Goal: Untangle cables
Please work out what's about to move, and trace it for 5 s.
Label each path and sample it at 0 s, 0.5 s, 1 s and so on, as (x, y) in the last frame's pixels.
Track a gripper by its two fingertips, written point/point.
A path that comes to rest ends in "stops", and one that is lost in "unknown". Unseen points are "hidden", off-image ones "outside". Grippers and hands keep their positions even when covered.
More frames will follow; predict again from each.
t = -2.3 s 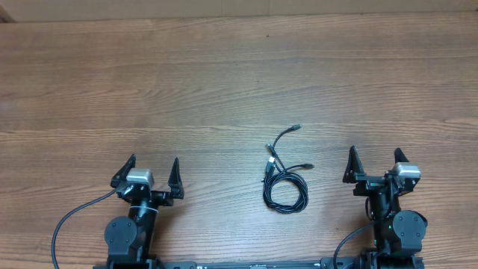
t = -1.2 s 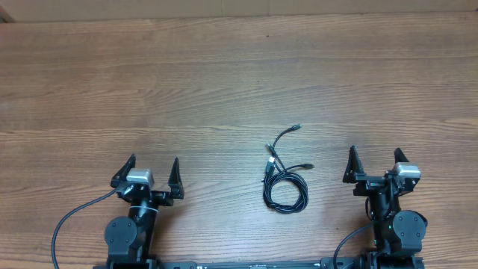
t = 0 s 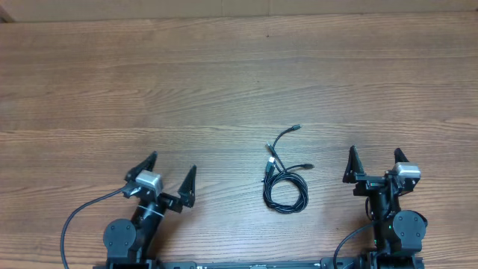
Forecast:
robot's left gripper: (157, 154)/(193, 166) (163, 158)/(197, 172) (167, 149)/(199, 152) (191, 136)/(213, 131) (215, 158)/(241, 146) (235, 175)/(257, 166) (253, 187)/(276, 181) (271, 177)/(292, 181) (257, 163)/(283, 174) (254, 171)/(276, 182) (263, 177)/(265, 178)

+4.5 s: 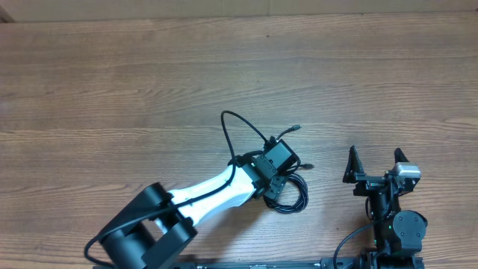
coiled black cable bundle: (285, 182) (282, 177) (266, 171) (247, 164) (229, 157) (229, 157) (229, 157) (230, 160) (233, 164) (237, 165) (249, 146)
robot's left gripper: (254, 171)/(276, 182) (263, 177)/(265, 178) (217, 174)/(217, 174) (212, 175)/(220, 171) (205, 150)/(235, 143) (225, 138)/(249, 150) (242, 137)/(251, 148) (242, 150)/(247, 157) (243, 152)/(246, 158) (245, 154)/(245, 155) (257, 122)/(257, 122)

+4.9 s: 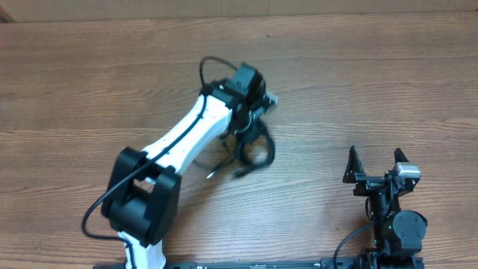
coiled black cable bundle: (248, 148) (252, 136) (257, 124) (263, 119) (270, 121) (269, 127) (232, 146) (235, 148) stops
robot's left gripper: (253, 134)/(253, 134) (260, 103)/(260, 103) (263, 105)/(263, 105) (268, 99)/(268, 99) (282, 95)/(282, 95) (266, 113)/(266, 112) (249, 111)/(250, 111) (231, 119)/(252, 111) (204, 131)/(227, 127) (209, 149)/(222, 147) (211, 147)/(227, 145)
robot's right gripper: (354, 148)/(395, 150) (354, 148)/(395, 150) (347, 148)/(375, 150) (327, 162)/(330, 163) (326, 165)/(320, 168) (324, 164)/(318, 175) (320, 167)/(320, 173) (319, 169)/(321, 172) (314, 168)/(319, 176) (310, 170)/(318, 182) (314, 170)/(327, 185)

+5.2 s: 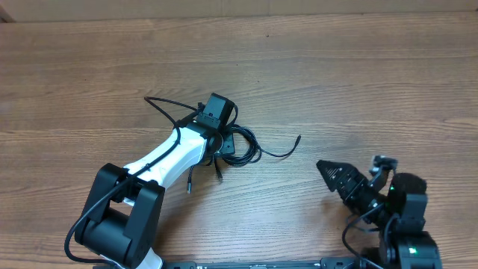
coiled black cable bundle: (236, 149) (236, 149) (237, 151) (246, 147) (256, 146) (264, 154) (258, 148) (255, 148) (264, 155) (269, 160) (271, 155)
robot's left gripper: (211, 147)/(228, 145) (209, 134)/(229, 135) (224, 144)/(225, 144) (234, 137)/(234, 137) (243, 131)/(244, 131) (260, 140)/(260, 141) (245, 132)/(246, 133) (244, 132)/(244, 132) (255, 138)/(256, 138) (267, 142)/(267, 142) (241, 131)/(266, 132)
robot's right gripper: (320, 163)/(335, 179) (320, 158)/(341, 174) (318, 155)/(340, 168) (312, 157)/(334, 166) (304, 163)/(318, 164) (276, 163)/(288, 158) (258, 174)/(266, 171) (260, 159)/(274, 158) (276, 150)/(290, 153) (272, 158)/(273, 158) (267, 160)/(268, 160)

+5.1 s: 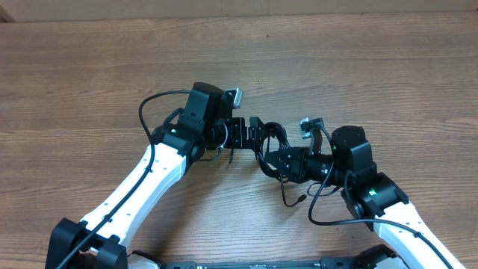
coiled black cable bundle: (272, 154) (272, 154) (273, 154) (275, 156) (278, 158) (276, 161) (269, 168) (269, 168) (270, 169) stops
robot's left gripper: (237, 131)/(267, 129) (221, 149)/(249, 132) (227, 163)/(244, 131) (245, 160)/(253, 140) (252, 143)/(253, 143) (258, 126)/(258, 126) (261, 133)/(261, 133) (259, 144)/(259, 144) (260, 148)/(261, 148) (267, 155)/(267, 155) (267, 163)/(267, 163)
robot's right gripper: (268, 158)/(268, 158) (272, 154)/(272, 154) (273, 153)/(273, 153) (273, 153)/(273, 153) (274, 157)/(275, 157) (278, 165)/(278, 165) (269, 169)/(269, 169) (268, 165)/(269, 168) (272, 158)/(274, 166) (273, 151)/(275, 158) (274, 150)/(275, 158)

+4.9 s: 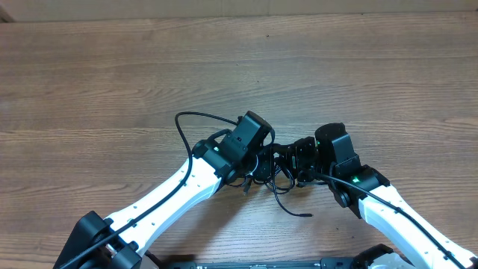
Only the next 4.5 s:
coiled black cable bundle: (274, 169) (267, 161) (266, 166) (267, 166) (268, 165) (268, 165) (268, 165) (270, 167) (273, 169) (275, 171)
robot's left gripper: (268, 164)/(268, 164) (229, 150)/(259, 141) (214, 168)/(243, 149) (207, 165)/(236, 147) (202, 163)/(232, 145) (199, 162)/(230, 144) (198, 161)/(229, 143) (198, 165)/(228, 147) (213, 171)/(244, 158) (212, 177)/(242, 160)
robot's right gripper: (274, 150)/(275, 158) (274, 149)/(275, 158) (274, 148)/(276, 159) (273, 167)/(282, 178) (281, 188)/(296, 198) (277, 187)/(291, 195) (277, 189)/(289, 196) (277, 202)/(277, 202) (255, 180)/(255, 180) (294, 190)/(294, 190)

